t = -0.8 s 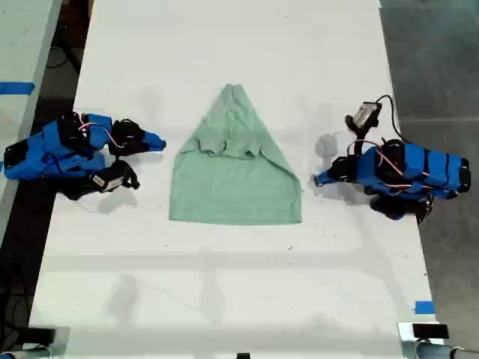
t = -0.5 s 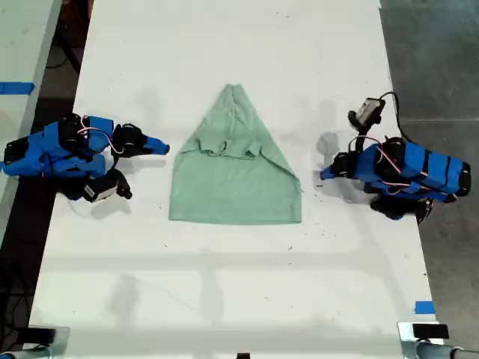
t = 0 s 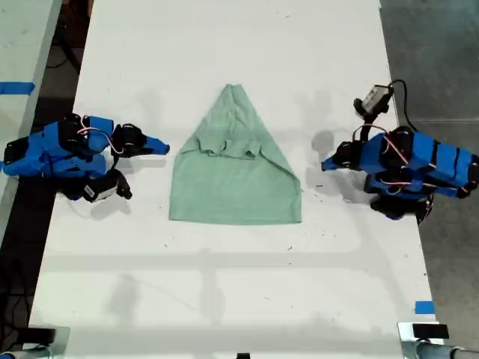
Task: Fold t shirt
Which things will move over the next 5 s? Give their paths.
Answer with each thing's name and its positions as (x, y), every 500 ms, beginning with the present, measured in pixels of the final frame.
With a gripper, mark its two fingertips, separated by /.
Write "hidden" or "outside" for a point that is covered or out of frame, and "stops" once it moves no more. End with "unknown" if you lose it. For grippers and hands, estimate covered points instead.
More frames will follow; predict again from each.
green t-shirt: (234, 169) (234, 169) (234, 169) (244, 173) (240, 172) (236, 171) stops
robot's right gripper: (324, 170)/(324, 169) (307, 187)/(296, 186) (305, 197)/(292, 195) (307, 196)/(304, 196) (292, 182)/(290, 181) (257, 187)/(255, 187) (252, 190)/(238, 193) (287, 165)/(276, 165) (316, 181)/(312, 180) (321, 187)/(319, 186) (321, 187)/(319, 187)

